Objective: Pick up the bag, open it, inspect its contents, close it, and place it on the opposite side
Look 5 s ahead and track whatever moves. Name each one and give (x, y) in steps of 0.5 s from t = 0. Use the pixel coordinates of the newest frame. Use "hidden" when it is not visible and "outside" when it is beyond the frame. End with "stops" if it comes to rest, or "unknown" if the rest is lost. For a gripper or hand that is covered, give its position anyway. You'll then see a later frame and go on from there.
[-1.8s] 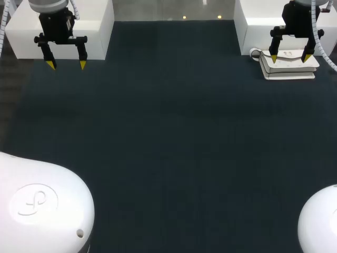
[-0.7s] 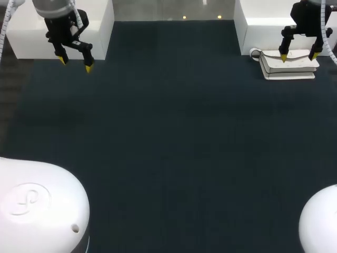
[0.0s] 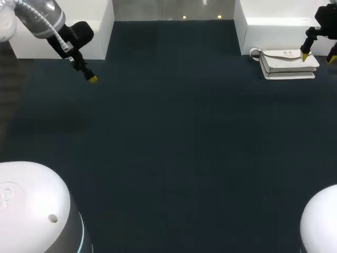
white handbag: (289, 64) (289, 64) (289, 64) (289, 64) (289, 64) (289, 64) (289, 64) (288, 64) (286, 65) (279, 69) (270, 74)
robot's left gripper: (88, 70) (93, 77) (98, 81) (101, 82) stops
robot's right gripper: (317, 59) (321, 58) (323, 58) (325, 56) (328, 56) (323, 57) (320, 60) (316, 62) (313, 62) (308, 64) (300, 67)

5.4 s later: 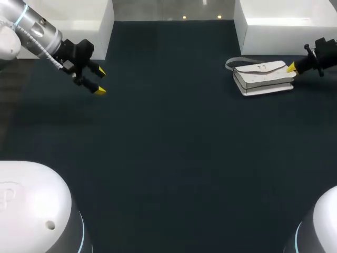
white handbag: (264, 77) (262, 78) (259, 81) (251, 85) (240, 90) (231, 93) (228, 93) (228, 94) (228, 94) (228, 94) (225, 94)
robot's right gripper: (291, 71) (289, 73) (289, 74) (278, 85) (266, 90) (259, 94) (256, 95) (259, 93) (259, 94) (256, 94) (254, 94)

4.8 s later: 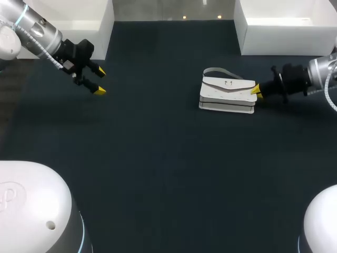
white handbag: (227, 94) (221, 93) (210, 94) (197, 95) (183, 96) (172, 97) (162, 98) (161, 98) (163, 98) stops
robot's right gripper: (255, 94) (251, 93) (238, 93) (224, 93) (211, 95) (197, 95) (189, 96) (188, 95) (191, 94) (193, 92) (206, 83)

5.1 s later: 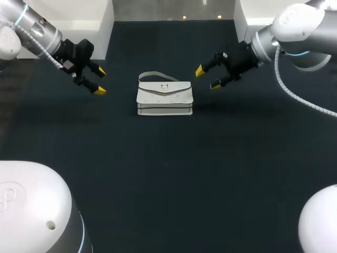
robot's left gripper: (101, 81) (104, 79) (114, 75) (122, 73) (128, 76) (131, 75) (132, 74) (135, 74) (139, 74) stops
robot's right gripper: (207, 81) (206, 76) (202, 83) (202, 88) (197, 86) (188, 86) (183, 90) (185, 94) (186, 98) (185, 100) (182, 101)

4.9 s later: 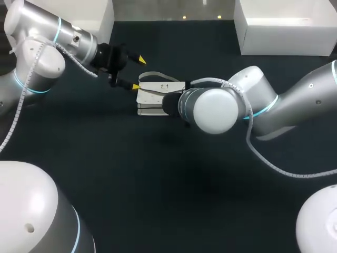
robot's left gripper: (140, 74) (139, 74) (140, 75) (143, 77) (148, 85) (152, 88) (154, 89) (155, 88) (155, 82) (150, 71) (152, 75)

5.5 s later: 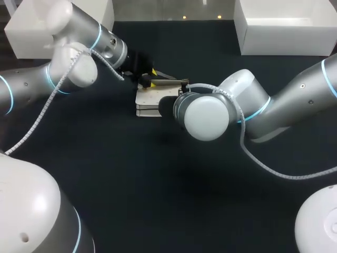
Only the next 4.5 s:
white handbag: (164, 97) (164, 96) (164, 95) (163, 93) (163, 86) (162, 79) (162, 79) (163, 79) (165, 75) (163, 74)
robot's left gripper: (153, 79) (155, 78) (155, 78) (156, 75) (154, 65) (154, 55) (153, 53) (154, 54) (155, 49) (153, 48)
robot's right gripper: (180, 102) (180, 102) (180, 102) (180, 102) (180, 88) (185, 75) (184, 67) (182, 65) (178, 63) (178, 63)

